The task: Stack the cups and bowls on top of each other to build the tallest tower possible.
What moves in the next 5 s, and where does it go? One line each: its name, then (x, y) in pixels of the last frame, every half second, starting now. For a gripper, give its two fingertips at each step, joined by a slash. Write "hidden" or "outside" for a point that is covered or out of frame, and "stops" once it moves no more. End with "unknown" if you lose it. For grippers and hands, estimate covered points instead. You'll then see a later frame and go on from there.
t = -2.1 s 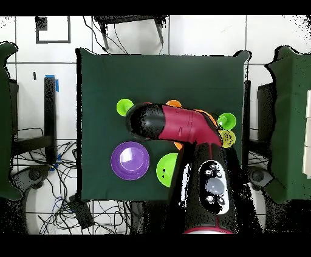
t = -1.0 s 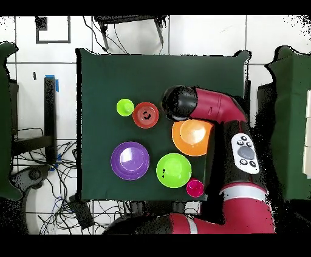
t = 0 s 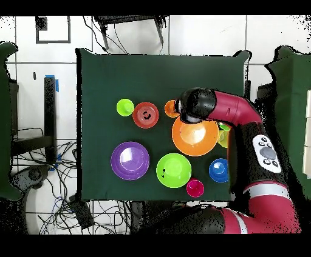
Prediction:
gripper: (182, 107)/(191, 108) (182, 116)/(192, 117) (176, 129)/(185, 129) (173, 134)/(183, 134) (172, 132)/(181, 131) (170, 130)/(179, 129) (170, 129)/(179, 128) (167, 131)/(176, 130) (167, 131)/(175, 130) (167, 131)/(175, 130) (172, 130)/(172, 130)

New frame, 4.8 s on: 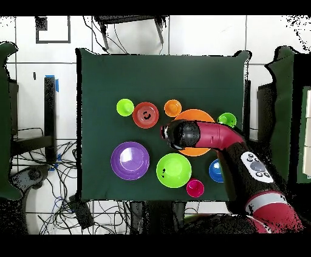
large orange bowl: (194, 132) (194, 132) (195, 132) (195, 131) (191, 129) (185, 129) (178, 129) (167, 128) (153, 119) (138, 105) (132, 91)
gripper: (171, 130)/(171, 130) (172, 130)/(172, 130) (173, 130)/(173, 130) (176, 130)/(176, 130) (178, 129)/(178, 129) (175, 132)/(175, 132) (166, 132)/(166, 132) (158, 130)/(158, 130) (140, 121)/(140, 121) (122, 103)/(122, 103) (117, 85)/(117, 85)

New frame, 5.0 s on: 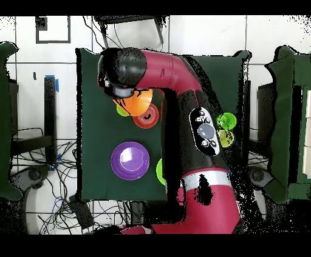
large orange bowl: (132, 91) (124, 82) (116, 80) (115, 74) (113, 69) (112, 69) (112, 69) (113, 68) (115, 67) (117, 67) (118, 64)
gripper: (117, 84)/(117, 84) (109, 77)/(109, 77) (101, 75)/(101, 75) (102, 65)/(102, 65) (101, 59)/(101, 59) (100, 60)/(100, 60) (100, 58)/(100, 58) (106, 56)/(106, 56) (115, 55)/(115, 55) (120, 53)/(120, 53) (120, 48)/(120, 48)

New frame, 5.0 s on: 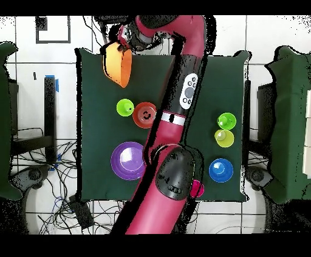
large orange bowl: (118, 64) (119, 61) (133, 50) (138, 52) (133, 54) (124, 57) (122, 67) (127, 71) (122, 74) (118, 77) (115, 78)
gripper: (120, 48)/(120, 48) (120, 42)/(120, 42) (129, 40)/(129, 40) (134, 40)/(134, 40) (128, 40)/(128, 40) (118, 45)/(118, 45) (122, 57)/(122, 57) (126, 61)/(126, 61) (119, 66)/(119, 66) (113, 72)/(113, 72) (109, 71)/(109, 71)

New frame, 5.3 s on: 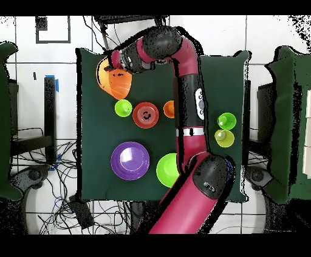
large orange bowl: (114, 78) (114, 76) (115, 74) (116, 73) (118, 72) (120, 71) (122, 70) (126, 69) (131, 68) (135, 67) (138, 67)
gripper: (107, 69)/(107, 69) (106, 63)/(106, 63) (109, 61)/(109, 61) (114, 62)/(114, 62) (118, 62)/(118, 62) (123, 59)/(123, 59) (128, 59)/(128, 59) (135, 58)/(135, 58) (140, 54)/(140, 54) (146, 54)/(146, 54) (151, 54)/(151, 54)

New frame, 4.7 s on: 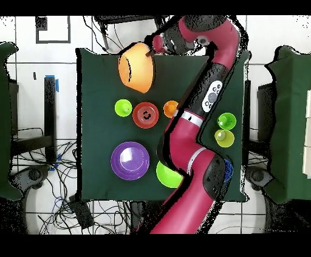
large orange bowl: (137, 67) (139, 66) (145, 64) (148, 65) (145, 68) (142, 69) stops
gripper: (148, 54)/(148, 54) (153, 52)/(153, 52) (161, 45)/(161, 45) (164, 52)/(164, 52) (164, 57)/(164, 57) (162, 60)/(162, 60) (161, 59)/(161, 59) (163, 50)/(163, 50) (163, 38)/(163, 38) (148, 36)/(148, 36) (132, 35)/(132, 35)

